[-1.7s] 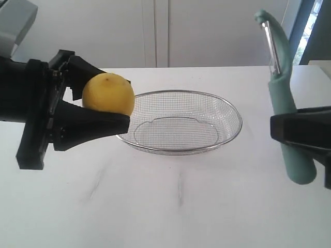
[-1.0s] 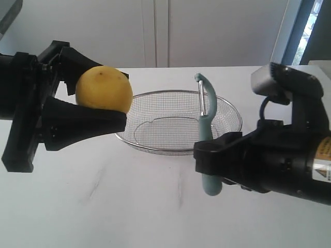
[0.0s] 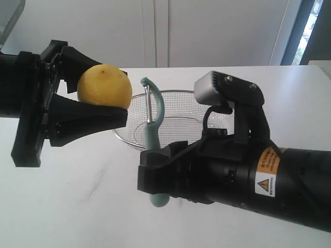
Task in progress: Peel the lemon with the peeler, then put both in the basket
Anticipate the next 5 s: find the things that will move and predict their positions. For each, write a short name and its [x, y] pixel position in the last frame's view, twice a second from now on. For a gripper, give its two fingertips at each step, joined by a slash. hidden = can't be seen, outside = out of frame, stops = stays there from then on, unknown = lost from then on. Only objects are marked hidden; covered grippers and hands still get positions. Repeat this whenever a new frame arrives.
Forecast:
yellow lemon: [104, 89] [105, 89] [105, 89] [104, 91] [103, 93] [103, 93] [103, 94] [100, 91] [91, 109] [81, 135] [82, 135]
teal peeler: [154, 143] [147, 140] [146, 131] [170, 100] [230, 70] [297, 98] [281, 88] [253, 89] [247, 88] [251, 87] [234, 88]
robot's left gripper: [127, 82]/[126, 119] [126, 81]/[127, 117] [125, 81]/[127, 116] [121, 83]/[126, 117] [118, 85]/[124, 118] [118, 85]/[124, 118] [122, 88]/[125, 123] [116, 88]/[125, 112] [86, 103]/[101, 122] [80, 134]/[97, 160] [81, 134]/[99, 160]
robot's right gripper: [143, 160]/[158, 158] [134, 156]/[150, 155] [126, 154]/[142, 153] [126, 152]/[141, 151] [206, 80]/[217, 83] [268, 128]/[277, 124] [267, 105]/[287, 99] [238, 111]/[256, 103] [244, 113]/[262, 105] [241, 100]/[259, 93] [204, 108]/[216, 100]

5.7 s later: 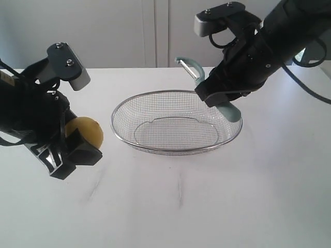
yellow lemon: [83, 136] [86, 132] [88, 130] [88, 130] [90, 129] [90, 129] [87, 138] [87, 149] [94, 153] [115, 125] [138, 106]
teal peeler: [209, 90] [201, 94] [196, 105] [195, 122] [190, 127] [184, 128] stops
robot's left gripper: [82, 133]/[99, 159] [86, 128]/[105, 152] [87, 129]/[106, 152] [87, 129]/[106, 152] [88, 129]/[108, 151] [89, 129]/[108, 151] [87, 131]/[106, 155] [86, 148]/[105, 171] [89, 166]/[113, 181] [105, 122]/[128, 135] [138, 106]/[160, 114]
robot's right gripper: [207, 103]/[218, 97] [200, 85]/[211, 80] [192, 118]/[201, 114] [191, 136]/[200, 132] [184, 132]/[206, 122] [198, 105]/[210, 102] [230, 89]/[231, 89] [248, 80]/[248, 79] [251, 76]/[251, 76] stops

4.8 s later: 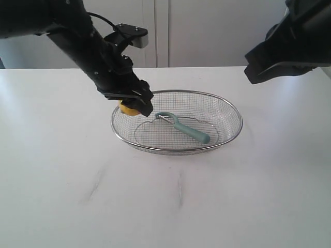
yellow lemon: [131, 103] [147, 111] [152, 122] [166, 126] stops
teal peeler: [184, 128] [184, 128] [184, 128] [191, 125] [197, 127] stops
robot's left gripper: [129, 105]/[152, 113] [144, 112]/[166, 118] [148, 125]/[170, 130] [146, 122]/[174, 129] [151, 96]/[159, 98] [109, 92]/[111, 93] [57, 150]/[59, 151] [36, 169]/[38, 170] stops
robot's right gripper: [251, 76]/[251, 76] [250, 75]/[250, 75] [250, 75]/[250, 75] [250, 75]/[250, 75] [250, 75]/[250, 75] [250, 75]/[250, 75] [250, 75]/[250, 75] [250, 75]/[250, 75] [254, 71]/[254, 70] outside outside

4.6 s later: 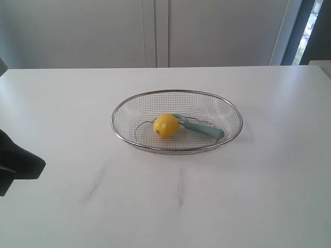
robot's left gripper: [36, 168]/[38, 169] [36, 168]/[38, 169] [36, 168]/[38, 169] [36, 168]/[38, 169] [37, 168]/[38, 169] [36, 168]/[38, 169] [36, 168]/[38, 169] [36, 168]/[38, 169] [36, 168]/[38, 169] [36, 168]/[38, 169] outside

